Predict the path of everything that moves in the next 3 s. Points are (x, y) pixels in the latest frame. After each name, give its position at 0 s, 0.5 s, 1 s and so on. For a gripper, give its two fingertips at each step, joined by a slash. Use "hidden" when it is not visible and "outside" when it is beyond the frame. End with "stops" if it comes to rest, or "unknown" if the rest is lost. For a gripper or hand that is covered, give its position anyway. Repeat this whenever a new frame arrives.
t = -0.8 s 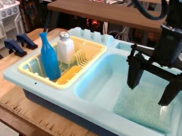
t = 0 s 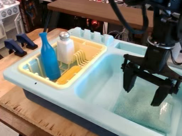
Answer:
teal cloth: (145, 106) (145, 106) (145, 106) (135, 103) (126, 100) (119, 98) (124, 98)
black robot gripper: (127, 91)/(154, 105) (134, 99)/(162, 109) (143, 102)/(169, 110) (125, 100)/(149, 110) (107, 98)/(130, 109) (95, 93)/(117, 106) (107, 79)/(129, 93)

